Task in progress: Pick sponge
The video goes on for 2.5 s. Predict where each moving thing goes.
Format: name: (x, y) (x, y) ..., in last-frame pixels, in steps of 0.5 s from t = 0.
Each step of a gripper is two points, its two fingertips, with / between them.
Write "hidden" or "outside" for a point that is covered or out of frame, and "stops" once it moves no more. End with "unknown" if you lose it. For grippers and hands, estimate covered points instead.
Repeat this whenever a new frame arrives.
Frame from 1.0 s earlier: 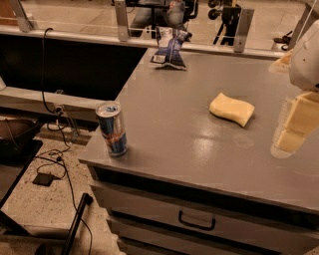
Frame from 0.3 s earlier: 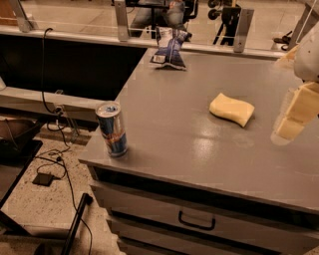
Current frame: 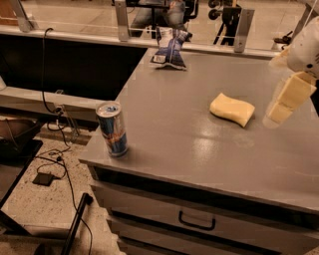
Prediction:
robot gripper: (269, 125)/(267, 70) (256, 121)/(257, 78) (244, 129)/(248, 94) (243, 128)/(246, 97) (240, 123)/(242, 107) (239, 121)/(240, 108)

